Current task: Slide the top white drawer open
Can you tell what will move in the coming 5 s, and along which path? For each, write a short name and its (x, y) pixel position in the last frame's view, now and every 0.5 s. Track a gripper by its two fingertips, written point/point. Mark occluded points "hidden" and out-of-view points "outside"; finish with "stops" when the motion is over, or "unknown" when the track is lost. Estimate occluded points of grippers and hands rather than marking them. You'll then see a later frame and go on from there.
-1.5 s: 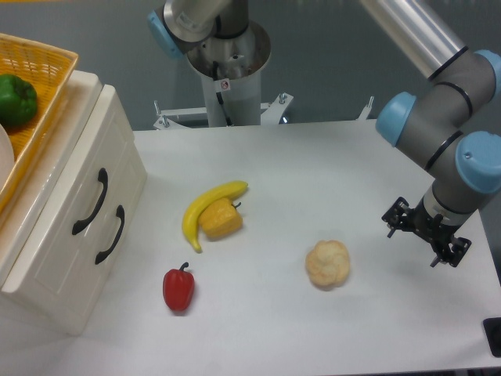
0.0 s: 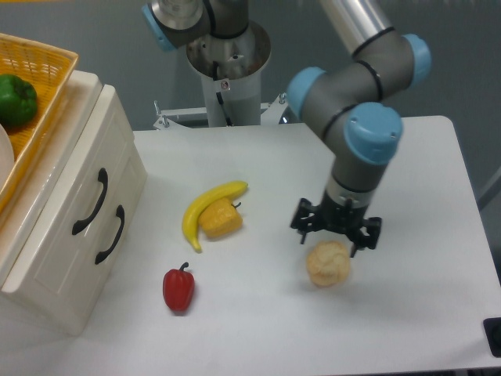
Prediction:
top white drawer: (20, 196) (20, 196) (20, 196) (20, 196) (20, 196) (20, 196) (20, 196) (20, 196) (22, 196) (30, 198) (36, 199)
gripper: (351, 252)/(306, 240) (295, 239)/(247, 231) (230, 230)/(182, 218) (183, 222)/(137, 204) (155, 218)/(110, 198) (146, 218)/(101, 199) (144, 219)/(99, 200) (139, 220)/(95, 201) (143, 223)/(98, 204) (154, 224)/(110, 205) (158, 224)/(114, 206)

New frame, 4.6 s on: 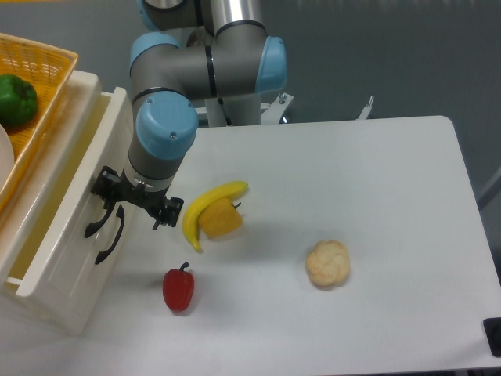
top white drawer: (31, 198) (37, 199) (49, 202) (60, 204) (70, 206) (82, 208) (94, 210) (107, 213) (113, 215) stops
gripper: (155, 224)/(110, 206) (161, 224)/(116, 206) (174, 225)/(129, 208) (184, 226)/(139, 210) (196, 228)/(151, 213) (207, 230)/(162, 215) (220, 232)/(174, 217) (232, 234)/(187, 219) (240, 235)/(195, 221) (240, 237)/(194, 223) (253, 242)/(206, 227)

